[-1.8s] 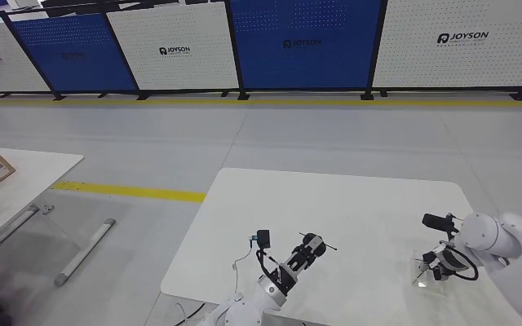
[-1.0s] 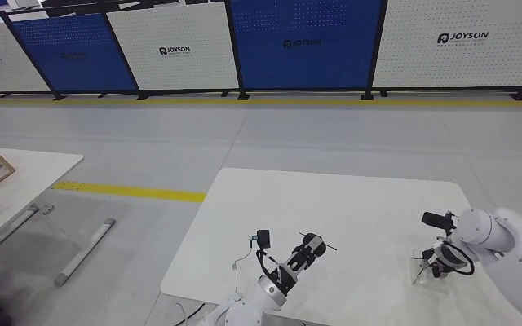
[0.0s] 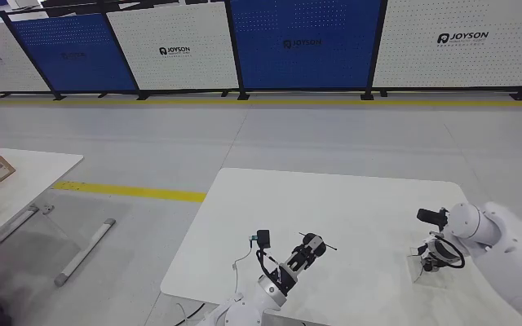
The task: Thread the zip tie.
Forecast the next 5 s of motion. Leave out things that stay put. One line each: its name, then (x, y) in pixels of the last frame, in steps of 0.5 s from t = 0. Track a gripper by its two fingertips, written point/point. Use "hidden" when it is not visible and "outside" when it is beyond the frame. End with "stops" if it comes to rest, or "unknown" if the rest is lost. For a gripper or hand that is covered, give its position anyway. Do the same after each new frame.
black zip tie: (423, 267) (429, 264) (432, 262) (430, 254) (430, 244) (427, 240) (427, 240) (427, 240) (425, 236) (422, 234) (424, 232)
robot's right gripper: (421, 264)/(422, 265) (425, 264)/(426, 264) (431, 256)/(432, 257) (428, 248)/(428, 248) (431, 245)/(432, 245) (429, 233)/(429, 233) (429, 233)/(429, 233) (429, 233)/(429, 233) (429, 233)/(429, 233) (427, 227)/(428, 228) (425, 229)/(425, 230)

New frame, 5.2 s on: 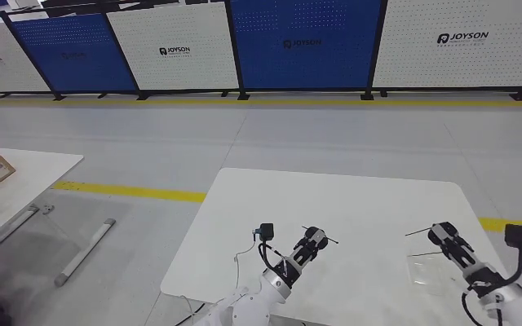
black zip tie: (320, 235) (320, 235) (324, 237) stops
black zip tie: (426, 230) (414, 237) (412, 238) (404, 243) (390, 251) (385, 254) (379, 254) (370, 250) stops
robot's left gripper: (323, 229)/(323, 229) (323, 229)/(323, 229) (332, 234)/(332, 234) stops
robot's right gripper: (431, 224)/(432, 224) (418, 234)/(419, 234) (418, 234)/(419, 234) (408, 239)/(408, 239) (398, 247)/(398, 247) (389, 254)/(390, 254) (390, 254)/(390, 254) (376, 247)/(376, 247) stops

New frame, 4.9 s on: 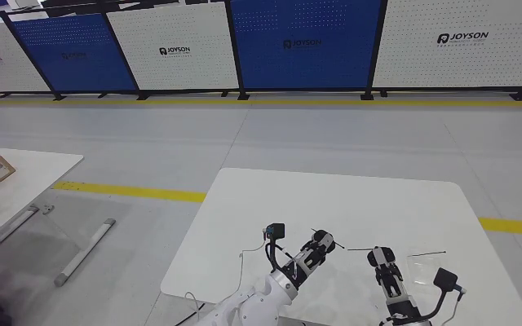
black zip tie: (369, 249) (367, 249) (365, 247) (363, 246) (362, 246) (362, 246) (365, 245) (370, 245) (363, 244) (361, 244) (359, 243)
robot's right gripper: (374, 246)/(375, 246) (373, 246)/(374, 246) (371, 244)/(371, 244) (369, 243)/(369, 243) (368, 243)/(368, 243) (369, 242)/(369, 242) (374, 242)/(374, 242) (375, 242)/(375, 242) (369, 242)/(369, 242) (368, 240)/(369, 240) (365, 240)/(365, 240)

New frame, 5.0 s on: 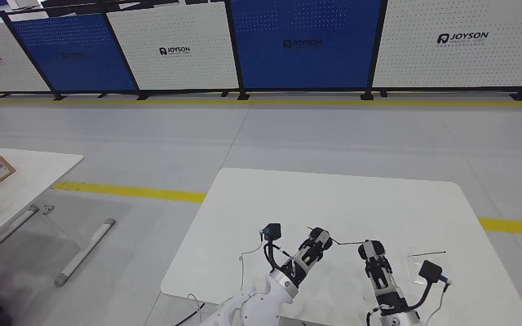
robot's left gripper: (328, 230)/(328, 230) (328, 230)/(328, 230) (328, 230)/(328, 230) (328, 229)/(328, 229) (329, 230)/(329, 230) (327, 233)/(332, 231) (331, 239)/(340, 236) (337, 237)/(337, 237) stops

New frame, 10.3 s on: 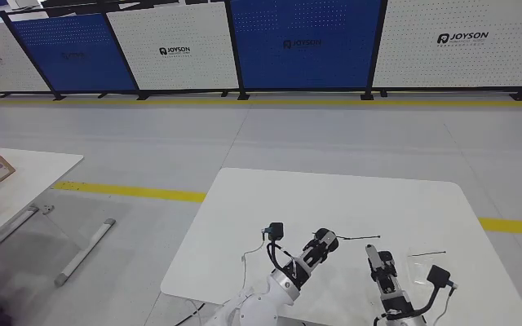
black zip tie: (331, 236) (323, 228) (325, 228) (329, 230) (333, 231) (335, 233) (338, 236) (340, 237) (342, 238) (340, 236) (338, 235)
black zip tie: (359, 238) (351, 227) (352, 227) (356, 229) (359, 231) (361, 233) (365, 236) (367, 238) stops
robot's left gripper: (334, 231)/(334, 231) (324, 222)/(324, 221) (325, 222)/(326, 222) (331, 225)/(331, 225) (334, 227)/(334, 226) (337, 228)/(337, 228) (342, 234)/(343, 234) (340, 232)/(340, 232) (346, 234)/(346, 233) (348, 233)/(348, 233) (340, 231)/(340, 230)
robot's right gripper: (368, 247)/(376, 252) (359, 250)/(384, 247) (355, 247)/(389, 242) (350, 245)/(388, 241) (343, 244)/(384, 241) (339, 241)/(364, 237) (339, 239)/(358, 236) (349, 237)/(350, 237) (347, 239)/(348, 239) (344, 239)/(345, 239) (347, 242)/(360, 239)

